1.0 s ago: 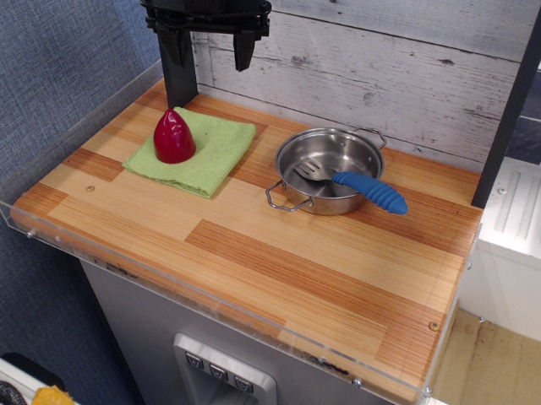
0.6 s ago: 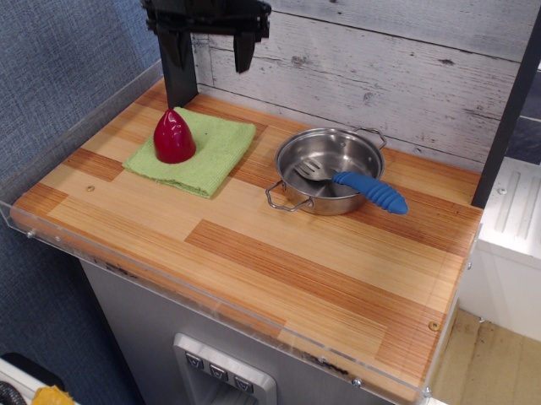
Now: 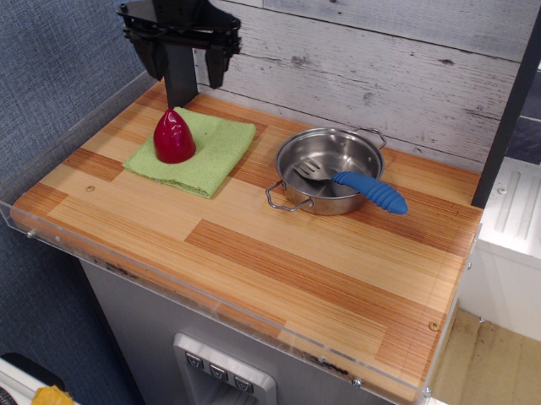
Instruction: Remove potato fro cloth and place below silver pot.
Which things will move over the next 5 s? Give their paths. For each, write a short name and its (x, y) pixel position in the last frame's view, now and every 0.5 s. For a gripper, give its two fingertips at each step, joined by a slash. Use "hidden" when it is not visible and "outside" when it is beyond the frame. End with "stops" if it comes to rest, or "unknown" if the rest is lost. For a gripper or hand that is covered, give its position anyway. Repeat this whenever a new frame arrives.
red cone-shaped toy potato: (174, 138) (174, 138) (174, 138) (173, 138) (171, 138) (163, 118) (149, 83) (213, 119) (277, 154) (340, 211) (363, 256)
black robot gripper: (157, 79)/(216, 88) (152, 103)/(205, 112) (141, 121)/(191, 133) (143, 137)/(189, 148) (146, 144)/(187, 154) (137, 124)/(180, 133) (123, 90)/(168, 98) (185, 124)/(235, 137) (247, 158)/(301, 175) (308, 214)/(364, 237) (332, 258)/(388, 282)

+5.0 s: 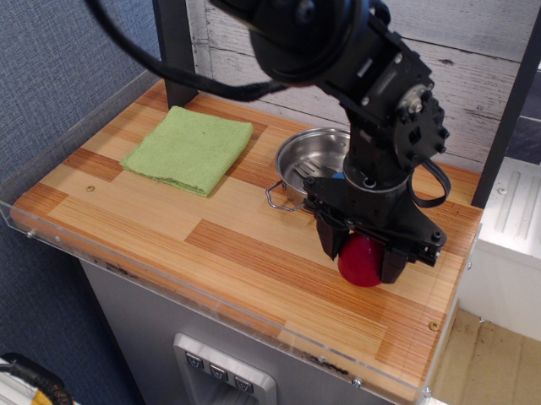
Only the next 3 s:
red cone-shaped toy potato: (363, 256) (364, 265) (360, 267) stops
black robot gripper: (332, 258)/(388, 282) (334, 267)/(389, 290) (326, 265)/(391, 291) (296, 210)/(366, 233) (214, 157)/(281, 183) (107, 178)/(177, 189) (43, 190)/(114, 193)

